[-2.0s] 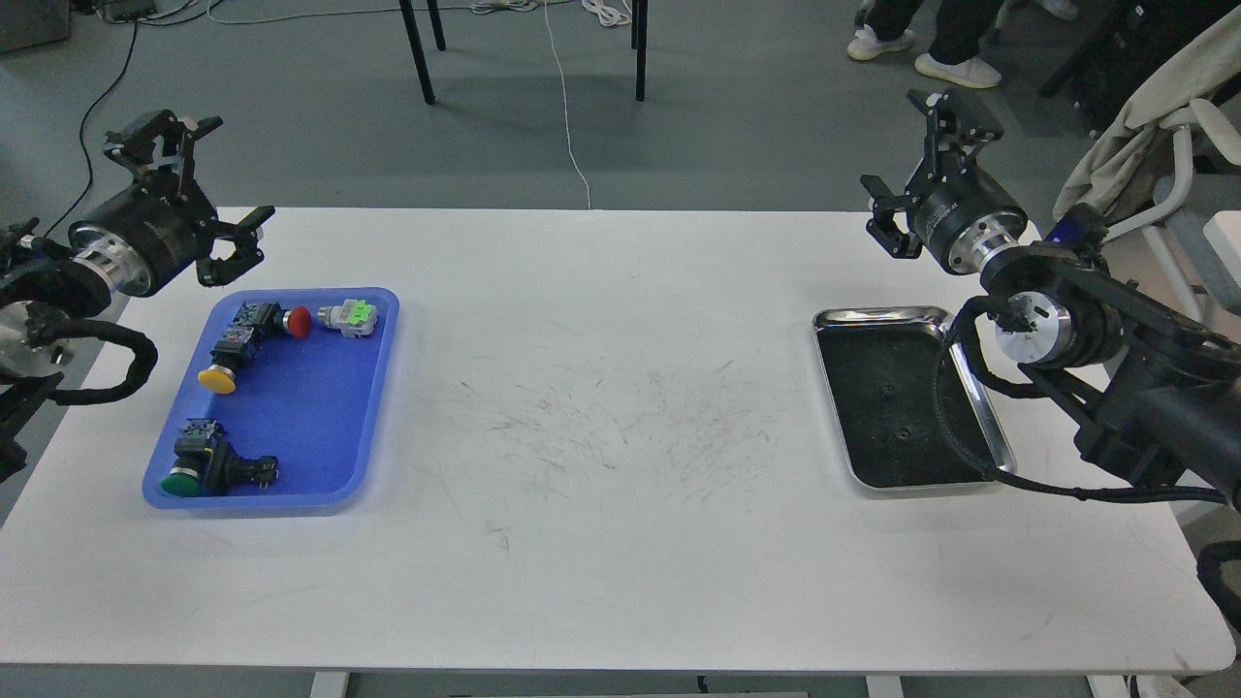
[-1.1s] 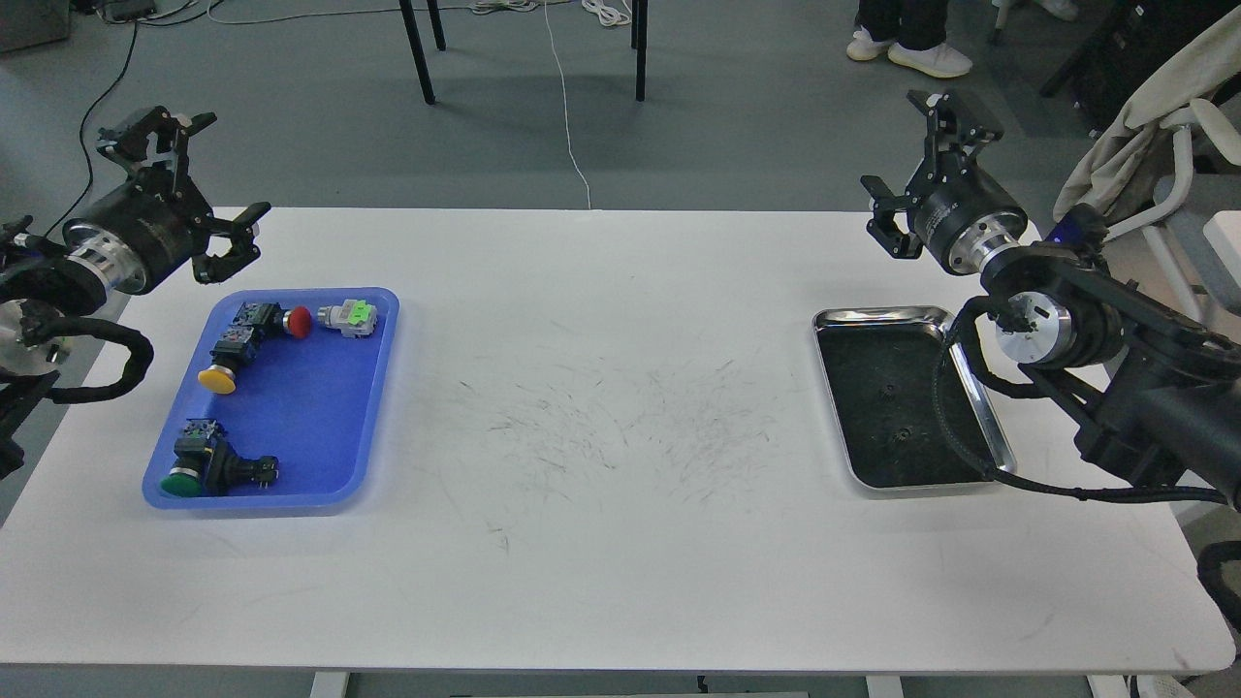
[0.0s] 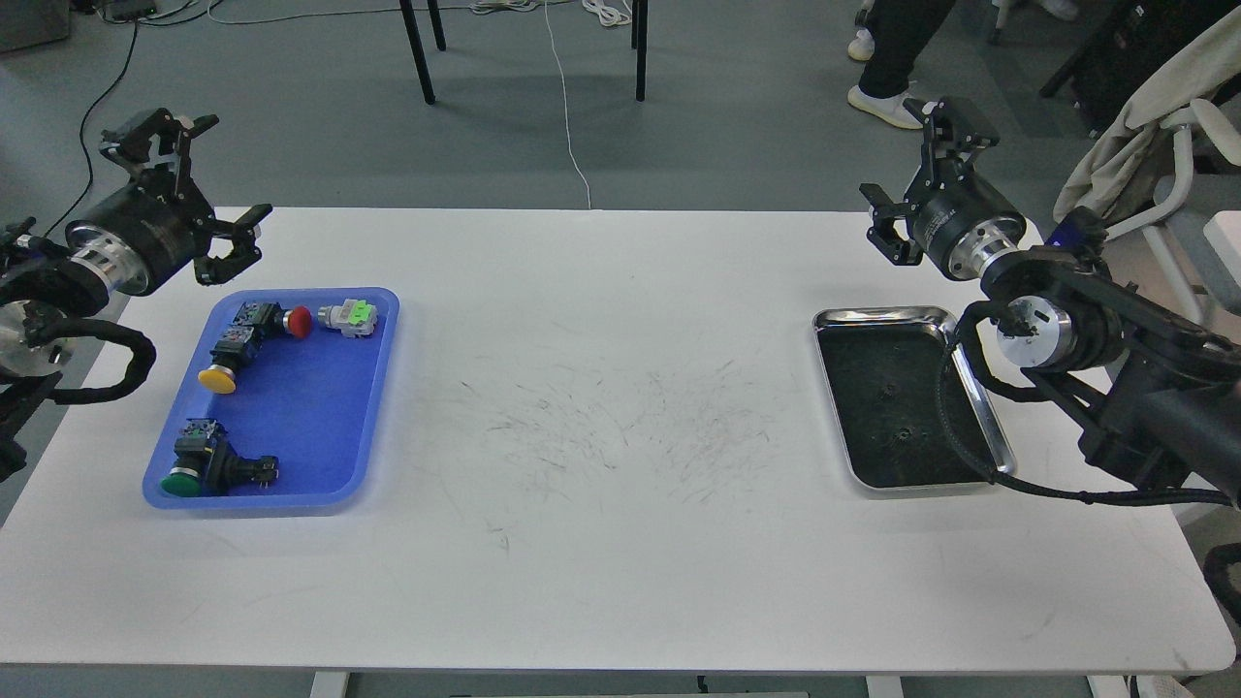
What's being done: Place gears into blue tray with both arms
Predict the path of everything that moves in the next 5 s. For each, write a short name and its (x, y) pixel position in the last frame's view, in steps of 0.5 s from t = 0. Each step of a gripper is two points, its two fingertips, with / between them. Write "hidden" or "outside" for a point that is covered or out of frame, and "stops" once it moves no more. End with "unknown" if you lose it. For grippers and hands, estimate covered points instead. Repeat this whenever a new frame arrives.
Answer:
robot's left gripper: (214, 123)/(266, 203) (214, 123)/(267, 202) (211, 122)/(265, 201) (211, 122)/(265, 201) (210, 119)/(266, 198) (206, 118)/(262, 197) (207, 118)/(262, 198) (206, 119)/(262, 199) (205, 124)/(261, 202) (204, 124)/(260, 203) (183, 116)/(240, 196)
robot's right gripper: (914, 105)/(872, 182) (924, 156)/(932, 235) (989, 178)/(1030, 247) (943, 206)/(1006, 245) (901, 296)/(968, 299) (869, 371)/(928, 365) (862, 385)/(917, 379) (861, 400)/(898, 395) (875, 401)/(886, 399) (879, 374)/(880, 374) (801, 288)/(801, 288)

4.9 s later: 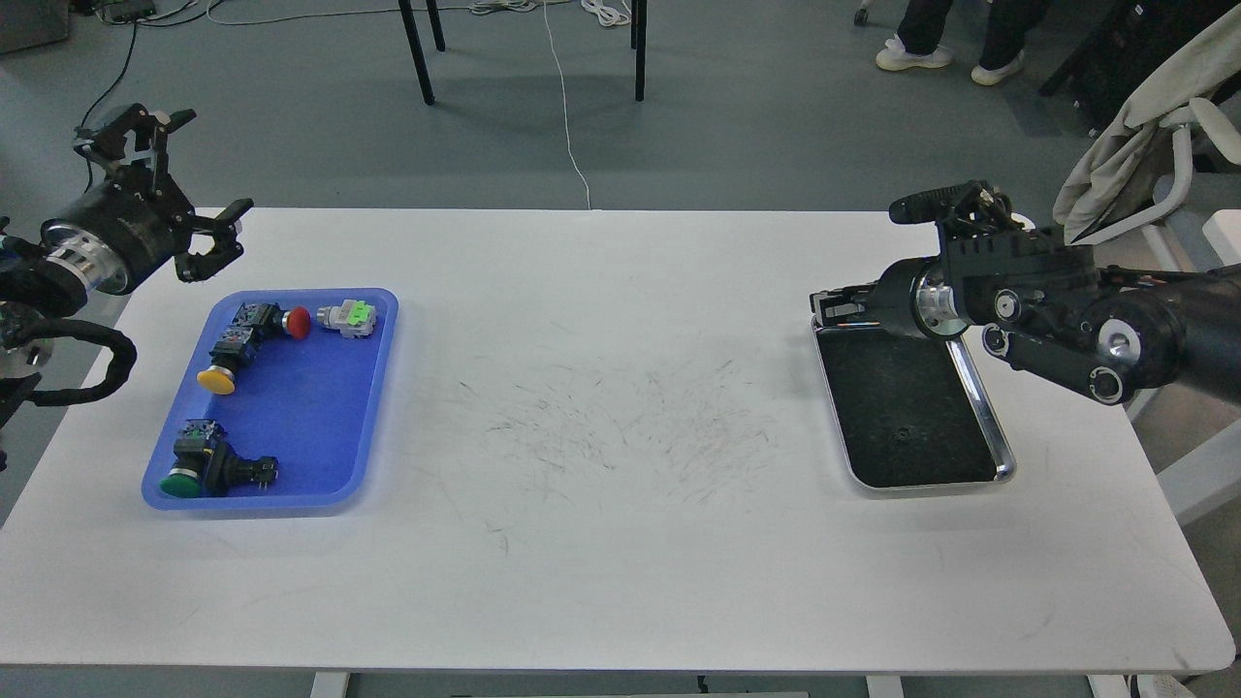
robot's left gripper: (190, 118)/(246, 198) (151, 107)/(211, 189) (119, 99)/(182, 184) (82, 88)/(147, 177) (50, 80)/(118, 172) (27, 78)/(97, 171) (26, 77)/(96, 171) (53, 108)/(114, 200) (83, 159)/(127, 249) (61, 171)/(90, 258) (174, 169)/(167, 248)
robot's right gripper: (827, 304)/(828, 304) (667, 289)/(668, 288) (526, 387)/(527, 386) (512, 464)/(513, 464) (553, 476)/(555, 474) (565, 466)/(580, 446) (556, 462)/(588, 421) (510, 353)/(560, 317) (624, 120)/(676, 133) (690, 53)/(736, 82) outside

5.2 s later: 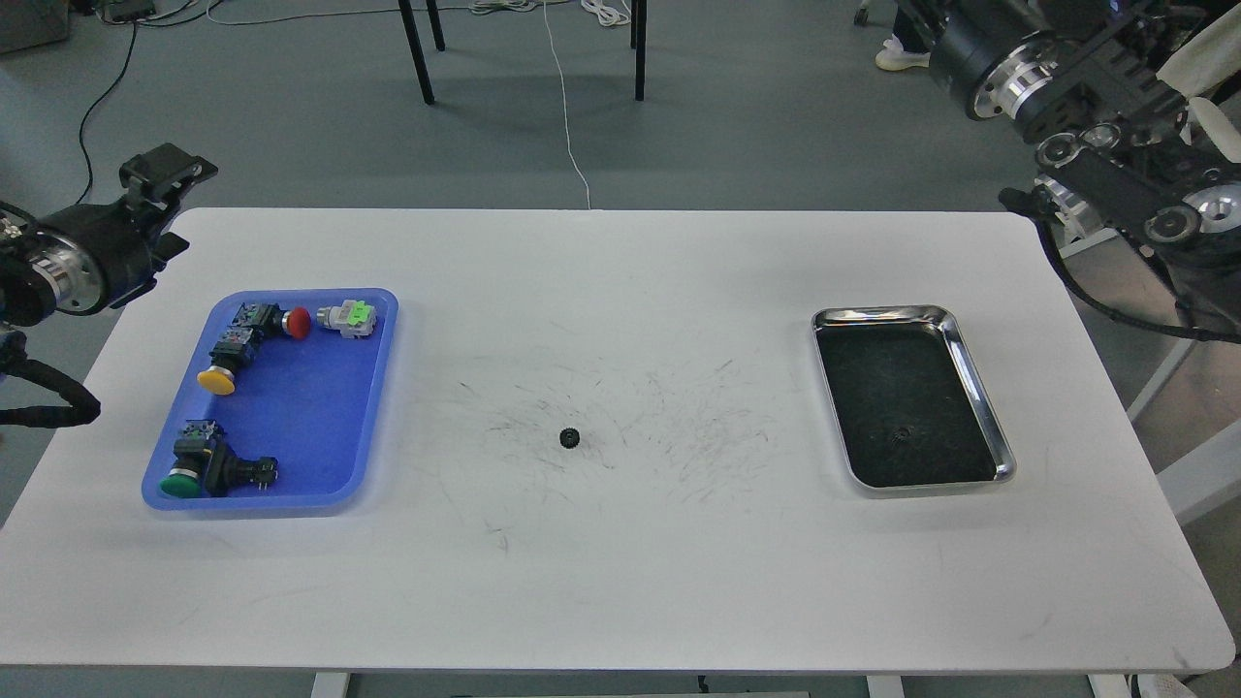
robot's left gripper: (217, 164)/(193, 234) (209, 115)/(197, 188) (268, 168)/(242, 230) (381, 265)/(319, 277) (488, 340)/(427, 321) (564, 387)/(513, 344) (588, 409)/(555, 363) (614, 429)/(588, 376) (601, 461)/(578, 410) (590, 469)/(574, 427) (585, 461)/(572, 426)
robot's right gripper: outside outside outside outside/(974, 35) (991, 6)/(1001, 77) outside/(1021, 74) outside/(1031, 71) outside/(1057, 70) stops

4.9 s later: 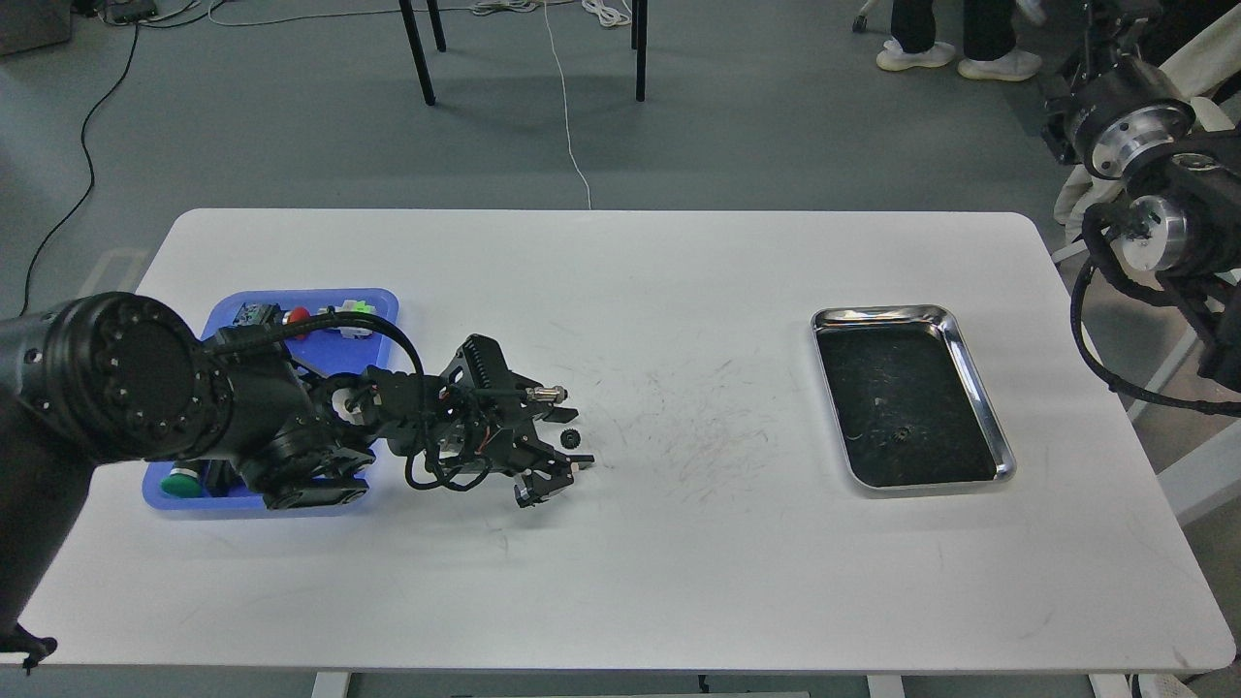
small black gear: (570, 438) (579, 455) (583, 461) (542, 397) (408, 316) (329, 344) (307, 360) (310, 367) stops
robot's left gripper: (586, 462)/(571, 422) (592, 480)/(584, 453) (587, 480)/(585, 471) (554, 404)/(552, 400) (419, 312)/(416, 308) (325, 345)/(322, 341) (318, 357)/(310, 349) (319, 365)/(298, 345) (281, 307)/(252, 288) (287, 153)/(257, 157) (195, 21)/(179, 76)
robot's right gripper: outside/(1054, 74) outside/(1054, 76) outside/(1054, 83) (1085, 3)/(1053, 88) (1065, 6)/(1036, 90) (1062, 6)/(1033, 90) (1060, 9)/(1032, 92) (1054, 5)/(1026, 88) (1052, 5)/(1024, 88) outside/(1023, 80) (975, 11)/(973, 89)

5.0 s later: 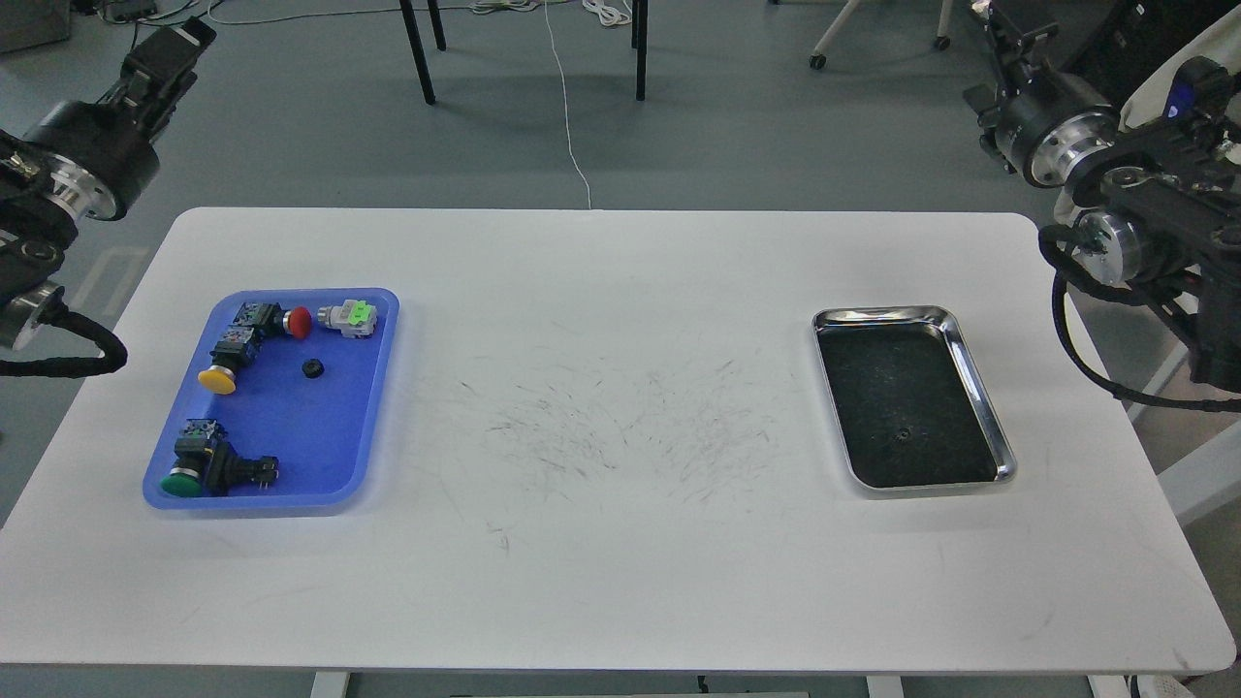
robot's left gripper: (197, 22)/(182, 74) (186, 44)/(191, 116) (229, 65)/(266, 145) (277, 117)/(312, 193) (295, 148)/(326, 222) (287, 145)/(321, 219) (274, 142)/(310, 216) (263, 134)/(302, 209) stops
robot's right gripper: (978, 10)/(974, 88) (887, 117)/(920, 170) (865, 212)/(920, 230) (873, 326)/(929, 298) (892, 423)/(934, 382) (911, 447)/(953, 410) (884, 455)/(923, 418) (880, 458)/(909, 430) (881, 443)/(911, 415) (888, 452)/(912, 428) (891, 448)/(902, 436)

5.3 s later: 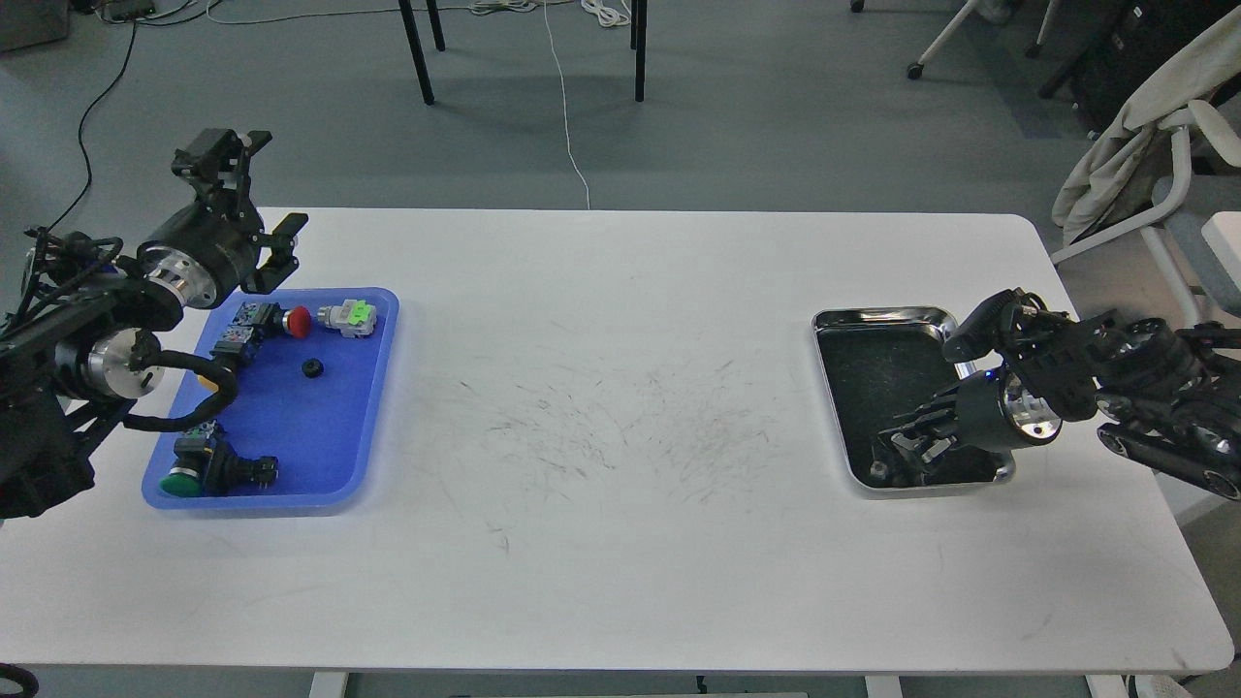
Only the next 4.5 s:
small black gear: (882, 438) (866, 363) (766, 274) (621, 285) (542, 366) (526, 431) (536, 457) (553, 459) stops
robot's left gripper: (264, 138)/(302, 212) (263, 140)/(300, 214) (231, 132)/(270, 207) (191, 128)/(232, 205) (146, 111)/(191, 192) (125, 102)/(172, 186) (102, 98)/(151, 183) (91, 98)/(140, 183) (79, 93)/(130, 180) (78, 96)/(129, 183)
robot's right gripper: (897, 445)/(899, 443) (892, 379)/(893, 378) (761, 260)/(762, 259) (608, 287)/(609, 286) (529, 383)/(530, 382) (528, 428)/(528, 427) (531, 467)/(531, 466) (558, 464)/(561, 457) (559, 468)/(583, 422) (540, 381)/(579, 338)

